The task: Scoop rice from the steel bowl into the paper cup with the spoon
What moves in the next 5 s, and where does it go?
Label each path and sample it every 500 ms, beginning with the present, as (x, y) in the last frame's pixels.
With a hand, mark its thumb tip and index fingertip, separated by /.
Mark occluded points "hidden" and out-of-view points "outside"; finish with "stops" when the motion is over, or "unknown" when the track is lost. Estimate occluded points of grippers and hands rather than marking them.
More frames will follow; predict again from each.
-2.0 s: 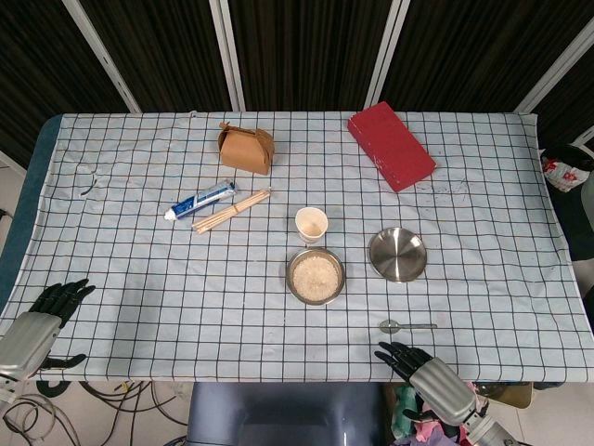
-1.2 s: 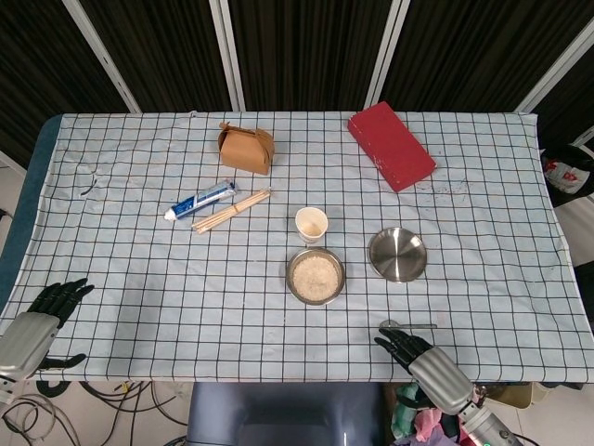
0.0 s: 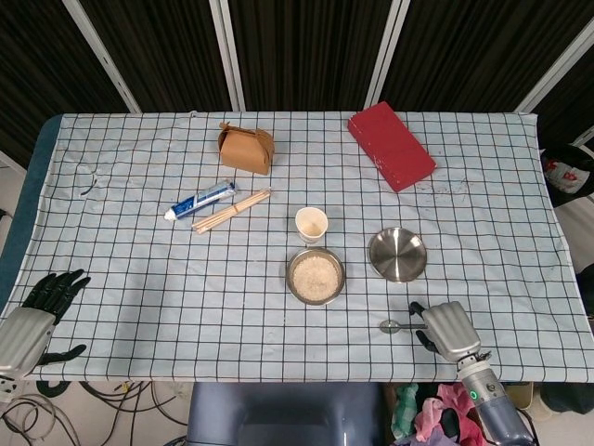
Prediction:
metal spoon: (406, 326) (406, 326) (406, 326) (406, 326) (406, 326) (406, 327) (408, 329) (406, 326) (394, 302) (356, 271) (333, 252)
right robot hand: (418, 332)/(411, 311) (421, 331)/(419, 316) (422, 331)/(421, 319) (426, 330)/(425, 320) (427, 332)/(427, 322) (428, 330)/(427, 323) (429, 331)/(428, 324) (427, 327)/(426, 320) (416, 304)/(415, 296) (375, 271)/(372, 262) (347, 252)/(343, 242)

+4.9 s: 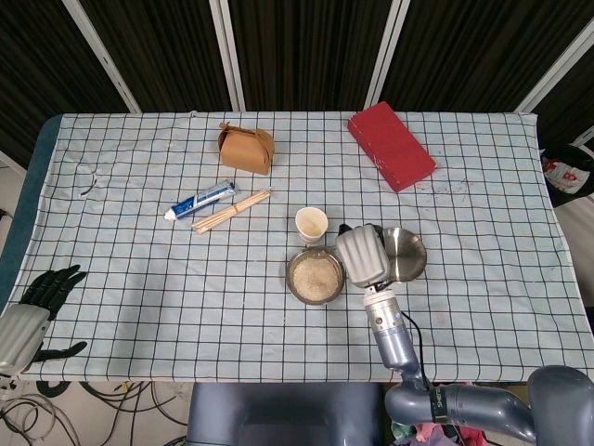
metal spoon: (332, 251) (340, 262) (337, 260) (335, 266) (332, 276) stops
right robot hand: (347, 250)/(343, 241) (346, 262)/(342, 254) (342, 260)/(336, 253) (341, 266)/(334, 257) (339, 276)/(333, 268) (339, 281)/(334, 274) (342, 280)/(339, 272) (345, 280)/(342, 272) (346, 280)/(343, 271) (347, 279)/(345, 271) (350, 282)/(348, 274)

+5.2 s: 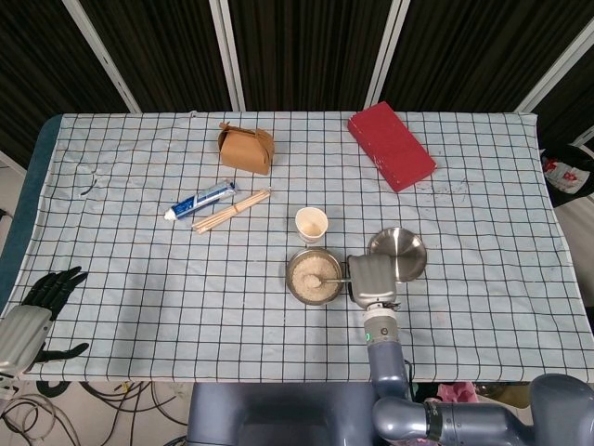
metal spoon: (332, 281) (332, 280) (338, 280) (334, 269) (329, 238) (340, 221) (341, 223) (338, 219) (338, 218) (332, 221) (332, 222)
right robot hand: (352, 284)/(350, 276) (353, 283)/(352, 275) (357, 284)/(358, 276) (354, 276)/(355, 268) (349, 246)/(351, 237) (357, 230)/(361, 221) (357, 228)/(358, 219) (348, 222)/(347, 213) (342, 221)/(337, 212) (334, 222)/(328, 215) (334, 223)/(327, 215)

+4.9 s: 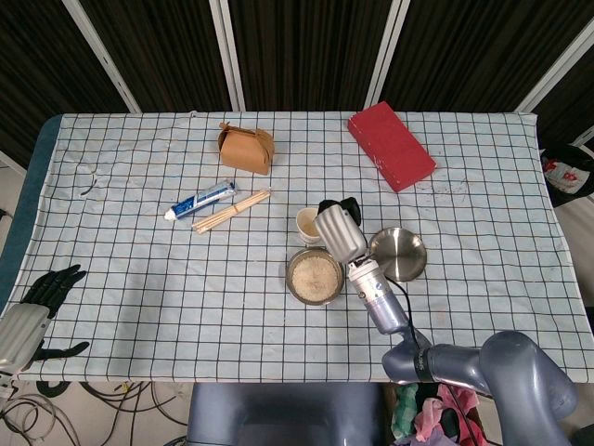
metal spoon: (332, 221) (332, 224) (330, 224) (336, 225) (361, 228) (400, 249) (413, 256) (417, 259) (418, 266) stops
right robot hand: (334, 222)/(328, 215) (334, 226)/(327, 218) (331, 227)/(323, 219) (338, 227)/(331, 220) (371, 231)/(368, 221) (415, 252)/(414, 240) (429, 259)/(428, 247) (432, 262)/(432, 247) (432, 267)/(432, 244) (436, 276)/(434, 239) (440, 291)/(432, 239)

